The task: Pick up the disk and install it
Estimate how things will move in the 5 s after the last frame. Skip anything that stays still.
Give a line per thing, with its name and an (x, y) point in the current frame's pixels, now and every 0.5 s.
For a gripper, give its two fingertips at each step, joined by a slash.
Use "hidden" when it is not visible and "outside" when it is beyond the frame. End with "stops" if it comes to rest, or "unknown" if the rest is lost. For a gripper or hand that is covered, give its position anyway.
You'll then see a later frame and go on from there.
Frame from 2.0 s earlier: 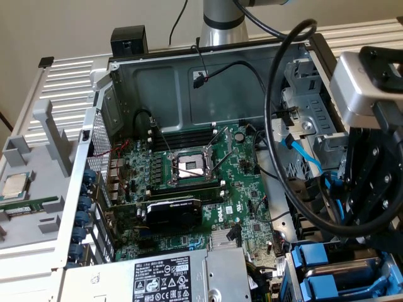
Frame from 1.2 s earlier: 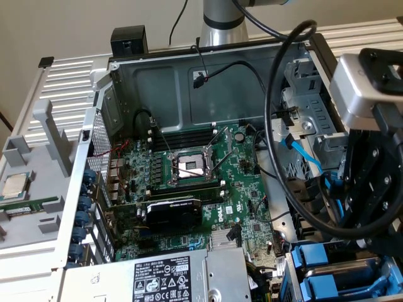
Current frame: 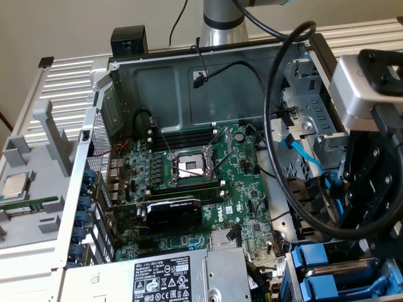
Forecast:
black Robotiq gripper: (354, 255)/(343, 232) (355, 254)/(343, 230) (356, 249)/(344, 224) (360, 237)/(347, 212) (363, 225)/(350, 200) (366, 212)/(354, 187) (368, 203)/(355, 178) (367, 195)/(355, 171) (367, 187)/(354, 165) (367, 180)/(354, 158) (365, 174)/(353, 153)

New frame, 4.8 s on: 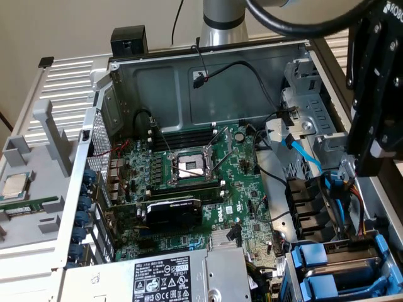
black Robotiq gripper: (366, 175)/(354, 154) (363, 173)/(351, 151) (360, 170)/(348, 149) (357, 168)/(344, 147) (354, 168)/(341, 147) (350, 170)/(338, 149) (346, 171)/(335, 150) (343, 173)/(332, 152) (341, 173)/(331, 153) (343, 177)/(332, 157) (343, 180)/(332, 160)

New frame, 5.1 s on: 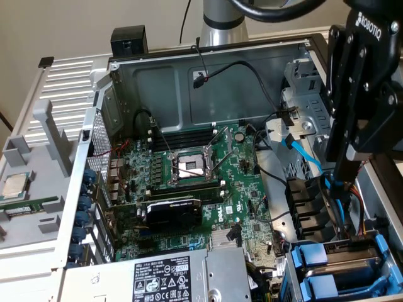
black Robotiq gripper: (343, 181)/(332, 161) (341, 187)/(331, 166) (339, 193)/(329, 170) (339, 194)/(328, 172) (338, 196)/(328, 174) (338, 197)/(327, 176) (338, 198)/(326, 177) (337, 198)/(326, 178) (336, 197)/(327, 180) (335, 196)/(328, 184) (334, 195)/(328, 186)

